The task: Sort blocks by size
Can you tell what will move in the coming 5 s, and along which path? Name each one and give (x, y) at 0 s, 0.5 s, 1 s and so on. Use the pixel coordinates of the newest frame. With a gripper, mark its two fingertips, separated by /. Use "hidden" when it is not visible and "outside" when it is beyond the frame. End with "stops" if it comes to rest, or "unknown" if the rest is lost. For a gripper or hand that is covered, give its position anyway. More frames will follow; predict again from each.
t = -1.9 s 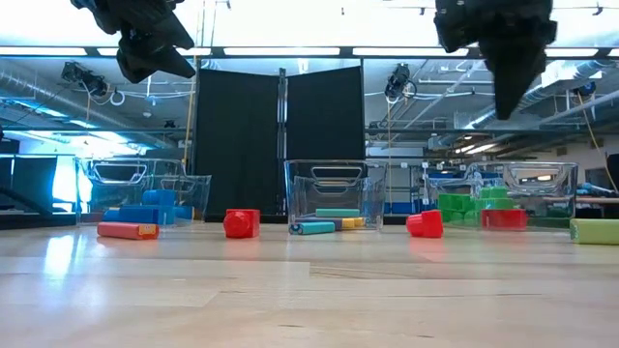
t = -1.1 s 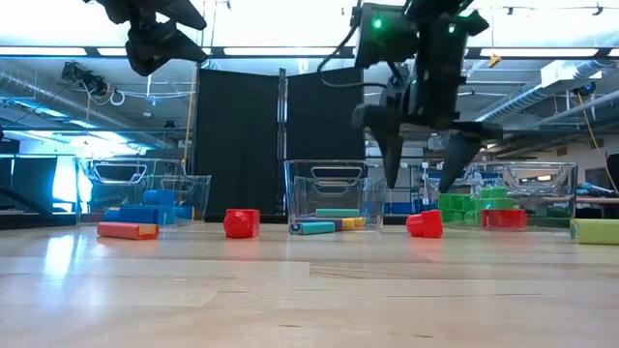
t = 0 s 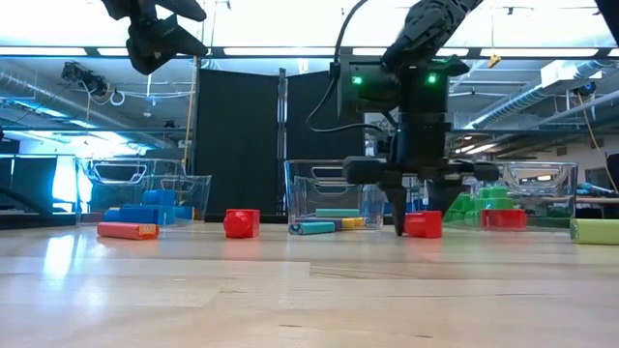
red toy block: (423, 224) (431, 167) (451, 133) (479, 115) (484, 173) (489, 219) stops
robot's left gripper: (205, 51)/(202, 18) (209, 54)/(207, 24) (221, 42)/(222, 13) (230, 33)/(233, 4) (230, 34)/(233, 4) (230, 34)/(233, 5) (230, 33)/(233, 4) (234, 25)/outside (234, 24)/outside (227, 38)/(228, 13) (227, 37)/(227, 13)
robot's right gripper: (407, 239)/(434, 238) (401, 190)/(427, 194) (422, 102)/(442, 111) (459, 123)/(478, 125) (475, 187)/(495, 191) (474, 196)/(498, 199) (462, 164)/(485, 171) (483, 117)/(506, 129) (434, 75)/(455, 97) (580, 92)/(611, 122) outside

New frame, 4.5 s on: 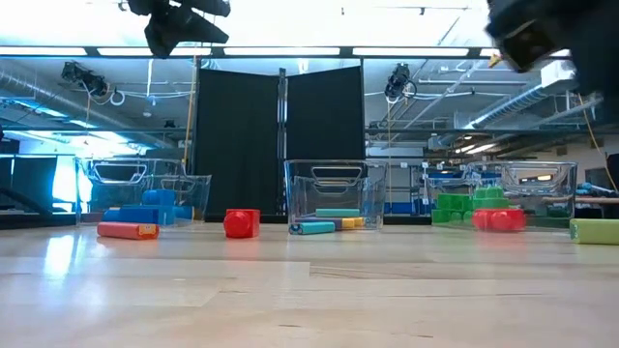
robot's left gripper: (227, 38)/(228, 13) (227, 37)/(227, 13) (227, 37)/(227, 13) (228, 37)/(227, 13) (228, 38)/(228, 14) (228, 38)/(228, 14) (228, 38)/(227, 14) (229, 35)/(231, 8) (227, 36)/(229, 7) (228, 37)/(230, 8) (234, 23)/(232, 1)
robot's right gripper: (580, 92)/(611, 122) outside outside outside outside outside outside outside outside outside (539, 78)/(539, 92)

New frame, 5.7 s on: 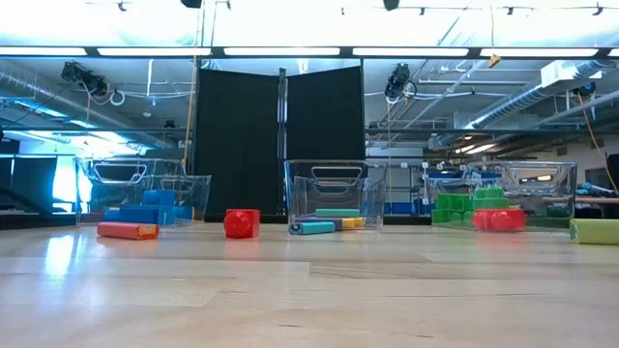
red toy block: hidden hidden hidden hidden hidden hidden hidden hidden (262, 43) (226, 90) (181, 148)
robot's left gripper: outside outside outside outside outside outside outside outside (275, 19)/(283, 1) (188, 119)/(201, 112) (155, 167)/(168, 164)
robot's right gripper: outside outside outside outside outside outside outside outside/(296, 3) (347, 46)/(348, 73) (362, 62)/(361, 87) (348, 63)/(355, 85)

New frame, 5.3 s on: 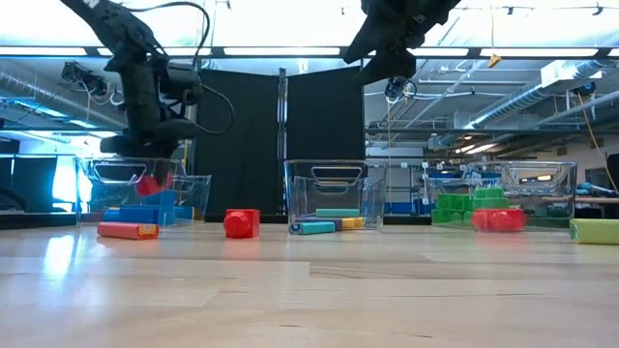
robot's left gripper: (150, 186)/(162, 184) (146, 191)/(162, 189) (155, 174)/(173, 172) (135, 134)/(158, 130) (106, 102)/(132, 90) (36, 125)/(24, 115) (33, 147)/(7, 123) (13, 153)/outside outside outside outside

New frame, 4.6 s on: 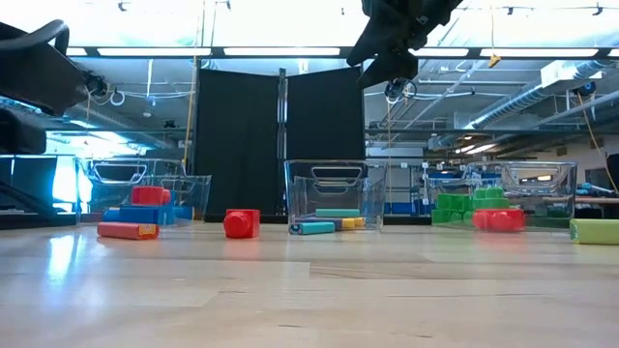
salmon-red highlighter: hidden hidden (64, 190) (250, 150) (309, 101) (317, 151) (325, 201) (326, 208) stops
robot's left gripper: outside outside (98, 200)/(90, 196) (259, 156)/(268, 150) (314, 101)/(321, 97) (328, 171)/(335, 168) (329, 200)/(336, 199) (327, 201)/(336, 199) (334, 173)/(345, 170) (315, 143)/(326, 138) (316, 118)/(328, 116)
robot's right gripper: (350, 64)/(358, 87) (360, 69)/(366, 91) (427, 127)/(429, 144) (498, 122)/(494, 146) (505, 149)/(509, 161) (490, 152)/(503, 165) (482, 149)/(501, 165) (479, 146)/(497, 163) (465, 132)/(483, 153) (460, 124)/(473, 145) (469, 131)/(476, 147)

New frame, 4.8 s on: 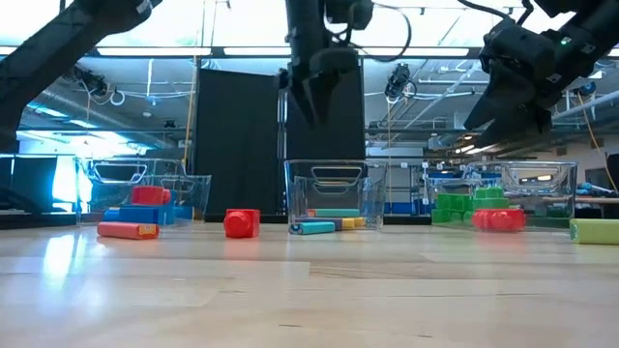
red toy block: (242, 223) (242, 223) (242, 223) (242, 223) (242, 223) (242, 223) (242, 223) (238, 223) (245, 209) (254, 191) (224, 189)
robot's left gripper: (309, 125)/(319, 125) (325, 108)/(341, 108) (284, 143)/(306, 143) (225, 164)/(249, 168) (222, 164)/(254, 168) (235, 165)/(280, 167) (217, 196)/(264, 198) (212, 230)/(259, 230) (220, 235)/(245, 235) (252, 204)/(270, 201) (199, 136)/(210, 134)
robot's right gripper: (465, 129)/(476, 147) (473, 134)/(477, 148) (479, 140)/(481, 151) (476, 137)/(478, 149) (467, 128)/(471, 143) (465, 126)/(469, 141) (465, 126)/(469, 141) (466, 127)/(469, 141) (466, 127)/(469, 141) (466, 127)/(469, 141) (451, 127)/(457, 140)

